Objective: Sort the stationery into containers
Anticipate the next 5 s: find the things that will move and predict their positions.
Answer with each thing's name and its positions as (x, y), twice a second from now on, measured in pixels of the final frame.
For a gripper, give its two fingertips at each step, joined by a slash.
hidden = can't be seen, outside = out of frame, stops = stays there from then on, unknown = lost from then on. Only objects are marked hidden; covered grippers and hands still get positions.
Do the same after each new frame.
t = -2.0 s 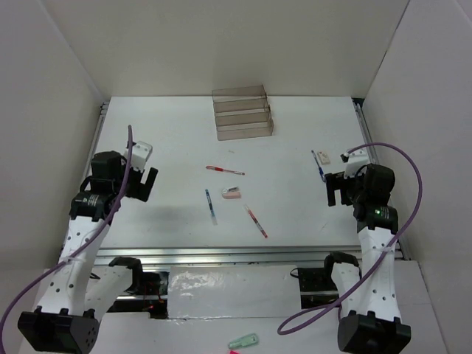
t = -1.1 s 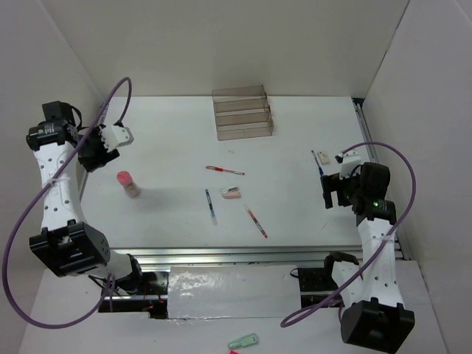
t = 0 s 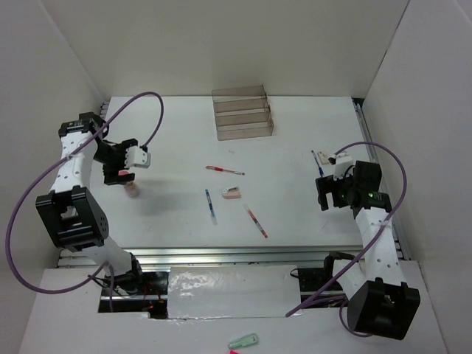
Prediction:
clear tube with pink cap: (128, 184) (128, 184) (128, 184) (128, 184) (133, 177) (157, 134) (203, 101) (225, 85) (222, 90) (223, 91) (231, 101)
robot's left gripper: (129, 161)/(127, 183) (128, 166)/(126, 184) (125, 171)/(124, 185) (126, 172)/(124, 187) (129, 175)/(127, 186) (147, 118)/(154, 127) (201, 86)/(208, 90) (213, 84)/(221, 87) (212, 90)/(220, 93) (214, 90)/(223, 93) (206, 84)/(220, 87)
robot's right gripper: (319, 200)/(342, 193) (319, 200)/(342, 193) (319, 201)/(342, 193) (319, 200)/(342, 193) (319, 200)/(342, 192) (315, 201)/(338, 194) (313, 191)/(336, 185) (310, 188)/(332, 182) (305, 187)/(327, 182) stops

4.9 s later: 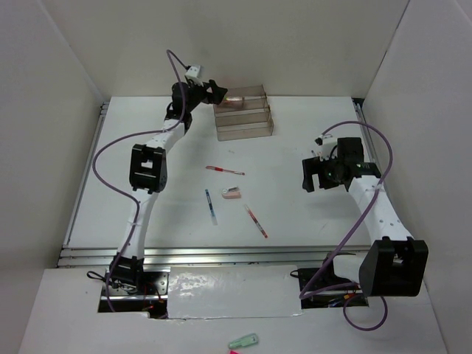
robot's left gripper: (210, 84)/(225, 89) (182, 85)/(194, 87) (159, 141)/(179, 150) (165, 166)/(182, 176) (163, 167)/(181, 177) (162, 168)/(180, 178) (162, 166)/(180, 176) (167, 163)/(184, 167) (172, 158)/(188, 161) (170, 159)/(185, 160) (169, 159)/(184, 159)
robot's right gripper: (303, 186)/(325, 181) (301, 181)/(323, 174) (294, 187)/(307, 181) (264, 206)/(273, 200) (250, 223)/(257, 215) (253, 221)/(256, 218) (266, 187)/(266, 187) (262, 109)/(262, 109) (244, 94)/(244, 94) (240, 99)/(240, 98) (240, 110)/(240, 104)

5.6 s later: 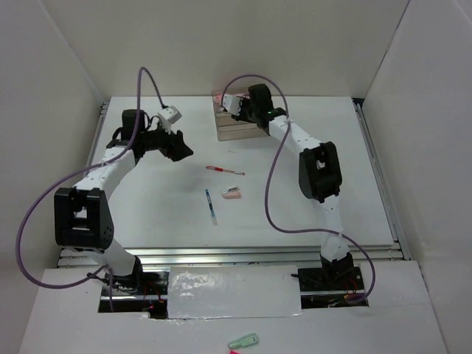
red gel pen: (225, 170) (225, 170) (225, 170) (226, 170) hidden hidden hidden hidden (242, 119) stops
robot's left gripper: (184, 142)/(193, 152) (221, 145)/(221, 156) (227, 166)/(225, 175) (228, 170)/(227, 172) (239, 114)/(239, 115) (240, 105)/(241, 106) (238, 100)/(239, 103) (238, 100)/(241, 106) (225, 83)/(238, 98) (207, 106)/(219, 116) (207, 111)/(219, 121)
robot's right gripper: (246, 113)/(248, 105) (276, 135)/(295, 119) (286, 163)/(305, 151) (288, 166)/(307, 154) (290, 172)/(309, 161) (293, 175)/(312, 165) (295, 177)/(314, 168) (304, 175)/(322, 171) (313, 172)/(326, 172) (315, 170)/(325, 170) (318, 173)/(325, 173)

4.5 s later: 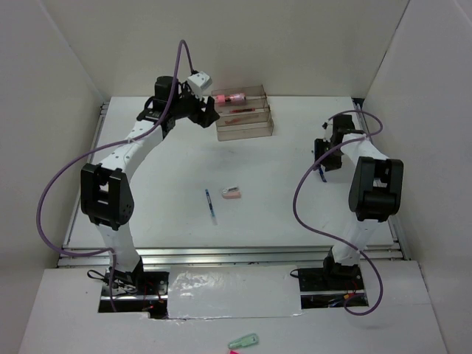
dark blue gel pen: (319, 166) (319, 166) (308, 160) (265, 139) (253, 134) (252, 124) (245, 88) hidden hidden hidden (243, 113)
robot's left gripper: (207, 105)/(219, 116) (207, 110)/(219, 119) (205, 126)/(216, 130) (234, 132)/(241, 132) (249, 131)/(254, 131) (256, 130)/(257, 130) (241, 83)/(243, 85) (234, 101)/(235, 103) (236, 98)/(237, 100) (234, 97)/(238, 103) (220, 100)/(223, 103)
robot's right gripper: (315, 169)/(325, 170) (318, 173)/(325, 173) (314, 170)/(314, 170) (268, 147)/(268, 147) (255, 143)/(255, 143) (254, 141)/(257, 141) (292, 139)/(299, 140) (294, 157)/(301, 158) (293, 161)/(299, 163) stops

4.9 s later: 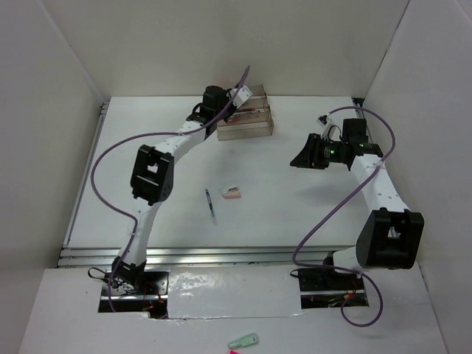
light blue pen with clear cap: (211, 206) (211, 206) (211, 206) (211, 206) (209, 206) (209, 197) hidden hidden hidden (242, 113) (242, 113)
robot's left gripper: (229, 101)/(233, 106) (192, 134)/(201, 139) (196, 202)/(204, 202) (205, 207)/(215, 206) (205, 208)/(213, 207) (207, 207)/(207, 207) (221, 137)/(221, 137) (235, 87)/(235, 87) (240, 97)/(240, 98) (237, 96)/(239, 99) (233, 94)/(240, 103)
robot's right gripper: (290, 163)/(297, 164) (290, 175)/(298, 174) (294, 178)/(302, 177) (294, 180)/(302, 179) (293, 181)/(301, 179) (293, 181)/(300, 180) (292, 181)/(300, 180) (294, 182)/(301, 182) (295, 183)/(302, 183) (296, 180)/(304, 180) (306, 169)/(316, 170)

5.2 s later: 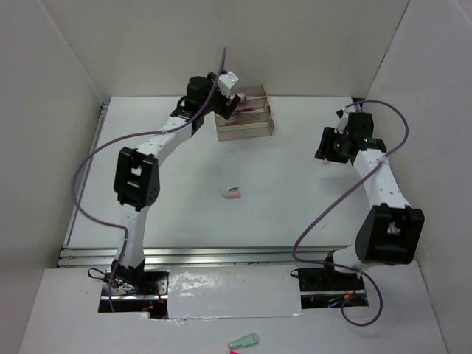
small cream eraser: (324, 157) (324, 157) (323, 157) (322, 156) hidden hidden hidden (254, 130) hidden hidden (254, 130)
robot's left gripper: (220, 90)/(236, 104) (165, 104)/(187, 112) (166, 124)/(185, 129) (165, 125)/(184, 129) (166, 127)/(185, 129) (167, 127)/(185, 128) (167, 126)/(185, 128) (167, 127)/(185, 129) (169, 133)/(186, 139) (183, 146)/(195, 156) (187, 148)/(199, 159)
robot's right gripper: (316, 156)/(327, 158) (318, 154)/(333, 157) (315, 157)/(329, 159) (308, 152)/(315, 152) (255, 105)/(261, 103) (249, 115)/(255, 113) (250, 117)/(255, 115) (247, 122)/(257, 118) (244, 154)/(246, 150) (237, 188)/(238, 181) (232, 189)/(233, 182)

